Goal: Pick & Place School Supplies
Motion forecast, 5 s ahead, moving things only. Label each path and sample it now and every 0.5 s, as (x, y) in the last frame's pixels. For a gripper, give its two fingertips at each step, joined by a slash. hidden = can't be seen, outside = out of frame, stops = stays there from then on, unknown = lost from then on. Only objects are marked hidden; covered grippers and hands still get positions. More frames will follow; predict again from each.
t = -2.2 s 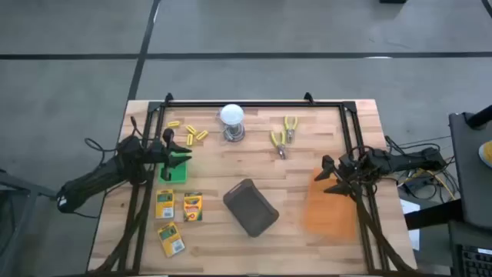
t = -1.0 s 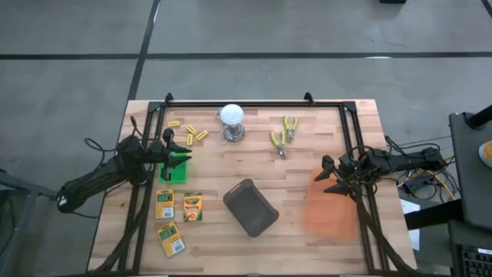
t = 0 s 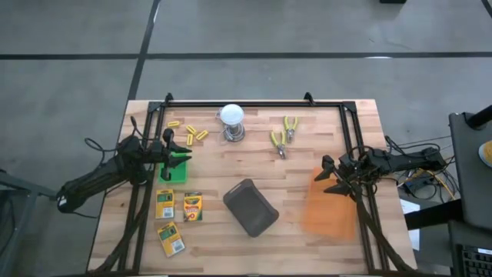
robot's left gripper: (192, 151)/(192, 157) (192, 151)/(192, 157) (192, 151)/(192, 157) (192, 151)/(192, 157) (192, 151)/(192, 157) (192, 151)/(192, 157) (192, 151)/(192, 156) (192, 151)/(192, 156) (188, 138)/(189, 143) (187, 126)/(190, 129) (181, 121)/(185, 123)

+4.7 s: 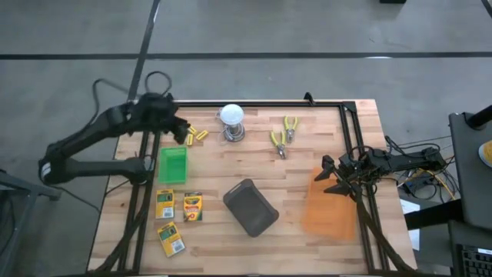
robot's left gripper: (186, 120)/(189, 123) (176, 125)/(180, 125) (176, 125)/(180, 124) (179, 124)/(183, 127) (180, 126)/(185, 127) (188, 129)/(192, 127) (188, 125)/(193, 123) (188, 125)/(193, 123) (181, 128)/(192, 122) (188, 132)/(197, 124) (184, 128)/(193, 121)

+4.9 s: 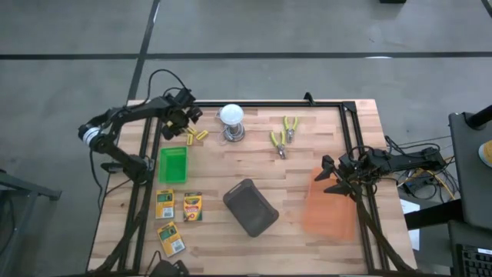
yellow eraser: (191, 129) (192, 131) (192, 131) (191, 132) (192, 130) (191, 124) (177, 125) (166, 131) (166, 145) (171, 160) (175, 164)
robot's left gripper: (184, 129)/(193, 122) (185, 131)/(195, 125) (186, 131)/(194, 126) (187, 132)/(192, 128) (188, 131)/(192, 129) (191, 121)/(195, 120) (170, 119)/(174, 119) (160, 129)/(165, 128) (162, 141)/(166, 141) (170, 155)/(174, 155) (173, 159)/(177, 159)

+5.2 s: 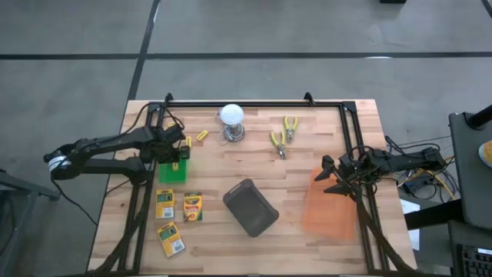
robot's left gripper: (173, 160)/(177, 160) (173, 161)/(177, 161) (173, 161)/(177, 161) (171, 161)/(179, 161) (172, 159)/(180, 158) (176, 146)/(184, 145) (182, 125)/(190, 126) (193, 120)/(202, 122) (197, 124)/(205, 127) (199, 126)/(206, 131) (199, 129)/(205, 134)

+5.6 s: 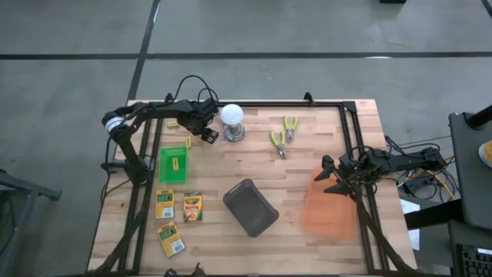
yellow eraser: (202, 135) (202, 135) (201, 135) hidden hidden (170, 136) (173, 148) (175, 157) (176, 159) stops
robot's left gripper: (199, 132)/(206, 137) (202, 134)/(205, 136) (202, 134)/(205, 136) (197, 124)/(200, 125) (180, 125)/(184, 125) (163, 136)/(167, 136) (170, 148)/(173, 148) (172, 153)/(176, 153) (174, 158)/(178, 158) stops

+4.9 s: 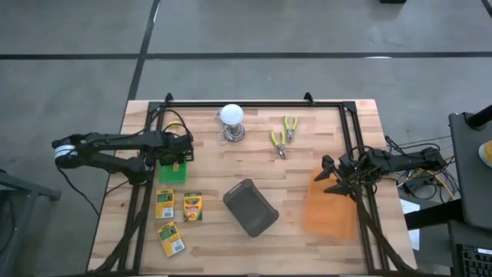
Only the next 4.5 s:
robot's left gripper: (173, 160)/(180, 160) (174, 159)/(182, 159) (174, 153)/(183, 153) (176, 146)/(185, 147) (178, 141)/(186, 141) (176, 133)/(185, 134) (174, 133)/(183, 133) (179, 132)/(187, 133) stops

